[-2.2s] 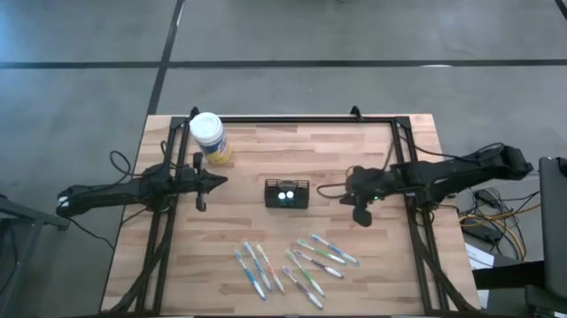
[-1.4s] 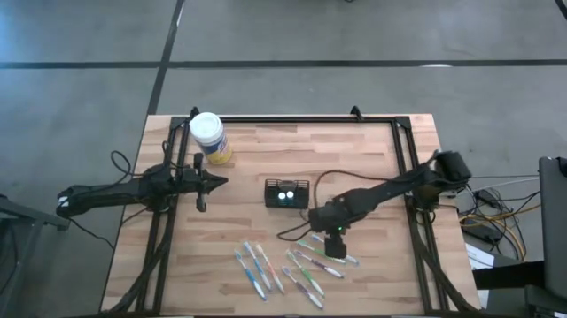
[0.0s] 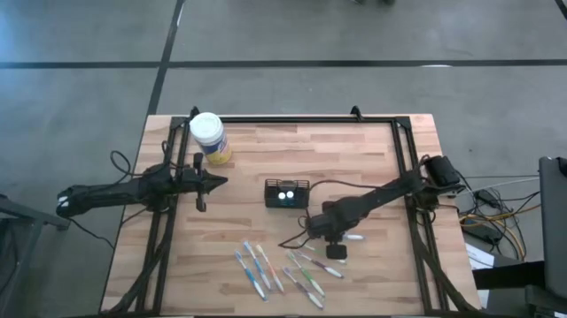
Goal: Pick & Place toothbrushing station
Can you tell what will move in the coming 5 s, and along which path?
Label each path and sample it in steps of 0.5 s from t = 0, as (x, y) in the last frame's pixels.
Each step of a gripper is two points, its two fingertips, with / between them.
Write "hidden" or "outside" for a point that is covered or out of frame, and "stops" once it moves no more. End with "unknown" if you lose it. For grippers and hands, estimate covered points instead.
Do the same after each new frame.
blue and white toothbrush: (338, 237) hidden (289, 193) (283, 190) (279, 184) (277, 184) (272, 183) (260, 173) (262, 175) (272, 182) (276, 187)
robot's left gripper: (228, 180)/(228, 181) (226, 175)/(226, 176) (237, 171)/(236, 181) (266, 171)/(264, 186) (278, 174)/(275, 189) (279, 180)/(279, 183) (276, 179)/(275, 181) (262, 168)/(262, 170) (267, 171)/(267, 173) (277, 176)/(277, 178) (280, 180)/(280, 182)
robot's right gripper: (327, 237)/(327, 236) (304, 210)/(304, 209) (290, 188)/(289, 187) (277, 184)/(277, 184) (275, 177)/(275, 177) (274, 177)/(274, 176) (280, 178)/(280, 170) (306, 173)/(306, 166) (342, 177)/(342, 177) (348, 181)/(348, 181) (347, 181)/(347, 181)

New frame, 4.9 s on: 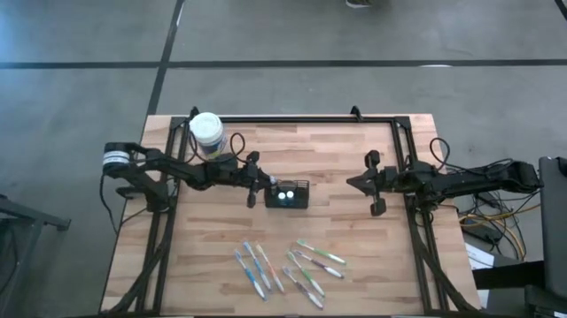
robot's left gripper: (280, 180)/(280, 181) (279, 179)/(279, 186) (270, 162)/(270, 178) (267, 165)/(267, 177) (256, 154)/(256, 168) (214, 163)/(214, 163) (217, 172)/(217, 172) (223, 176)/(223, 176) stops
robot's right gripper: (347, 181)/(347, 181) (346, 181)/(346, 181) (346, 182)/(346, 182) (346, 181)/(346, 181) (346, 181)/(346, 181) (344, 183)/(344, 183) (345, 186)/(345, 186) (343, 188)/(343, 188) (342, 215)/(342, 214) (327, 245)/(326, 238) (325, 254)/(325, 241)

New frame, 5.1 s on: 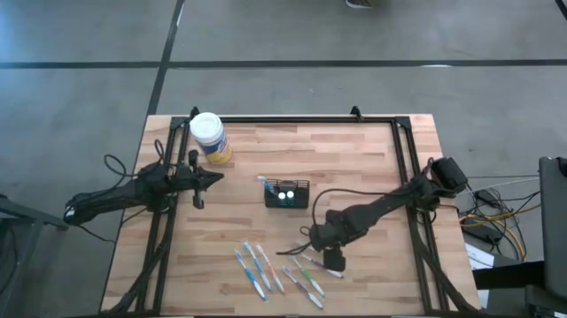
green and white toothbrush: (322, 252) (320, 251) (318, 251) (316, 246) (319, 227) (331, 200) (354, 184) (354, 182) (345, 175) (316, 157) (299, 148)
robot's left gripper: (223, 176)/(223, 177) (223, 176)/(223, 176) (223, 176)/(223, 176) (223, 176)/(223, 176) (222, 175)/(222, 176) (222, 175)/(222, 176) (222, 175)/(222, 176) (221, 173)/(221, 173) (224, 155)/(225, 157) (265, 144)/(267, 160) (281, 133)/(285, 148)
robot's right gripper: (326, 256)/(326, 242) (323, 260)/(325, 247) (325, 259)/(326, 248) (326, 251)/(326, 250) (315, 235)/(315, 234) (335, 204)/(335, 203) (353, 190)/(353, 189) (353, 190)/(352, 189) (344, 183)/(344, 182) (315, 160)/(315, 159) (301, 150)/(302, 149)

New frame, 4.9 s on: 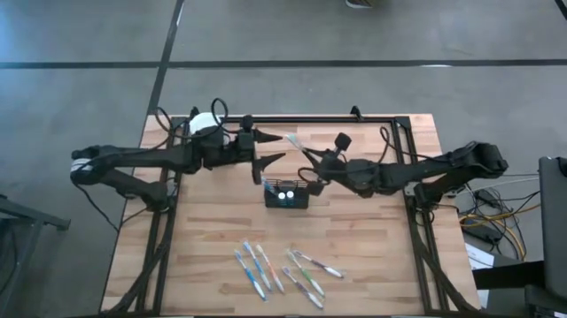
green and white toothbrush: (300, 148) (295, 145) (294, 143) (293, 142) (295, 146) (285, 155) (293, 173) (296, 177) (298, 181) (299, 185) (299, 187)
robot's left gripper: (280, 134)/(283, 150) (285, 130)/(288, 145) (286, 124)/(291, 138) (292, 133)/(293, 136) (292, 137)/(292, 138) (285, 151)/(285, 152) (295, 169)/(295, 170) (308, 176)/(307, 177) (310, 179)/(310, 181) (310, 175)/(309, 186) (309, 165)/(308, 182)
robot's right gripper: (304, 151)/(304, 150) (299, 147)/(299, 147) (298, 146)/(299, 145) (298, 146)/(299, 145) (297, 153)/(299, 149) (324, 161)/(327, 152) (351, 171)/(351, 171) stops

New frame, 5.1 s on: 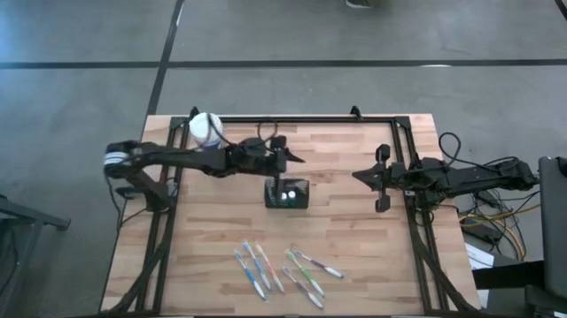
blue and white toothbrush: (251, 276) (251, 276) (251, 276) (251, 276) (251, 276) (251, 276) (251, 273) (251, 269) (251, 266) (254, 251) (260, 229)
robot's left gripper: (305, 158)/(305, 176) (246, 148)/(246, 157) (227, 181)/(227, 181) (229, 205)/(229, 205) (233, 234)/(232, 236) (243, 257)/(237, 267) (249, 268)/(242, 275) (249, 266)/(243, 272) (248, 265)/(248, 265) (244, 248)/(243, 248) (254, 217)/(254, 217)
robot's right gripper: (353, 175)/(353, 174) (353, 175)/(353, 175) (353, 175)/(353, 175) (352, 175)/(352, 175) (352, 175)/(352, 175) (352, 175)/(352, 175) (352, 175)/(352, 175) (352, 175)/(352, 175) (352, 175)/(352, 175) (349, 177)/(349, 177) (324, 189)/(323, 187)

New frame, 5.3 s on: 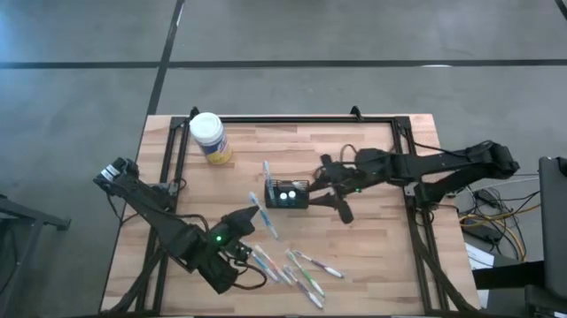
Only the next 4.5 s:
blue and white toothbrush: (264, 216) (274, 201) (277, 201) (278, 199) (287, 196) (307, 187) (319, 183) (316, 186) (304, 191) (300, 195)
robot's left gripper: (258, 206)/(258, 206) (266, 192)/(266, 192) (270, 191)/(270, 191) (272, 190)/(272, 190) (268, 194)/(268, 195) (233, 201)/(233, 202) (223, 200)/(223, 200) stops
robot's right gripper: (306, 202)/(304, 193) (286, 207)/(281, 194) (278, 206)/(274, 194) (277, 203)/(276, 200) (282, 201)/(281, 201) (304, 187)/(304, 186) (320, 181)/(320, 180) (315, 186)/(315, 186) (301, 190)/(301, 189) (299, 193)/(299, 193)

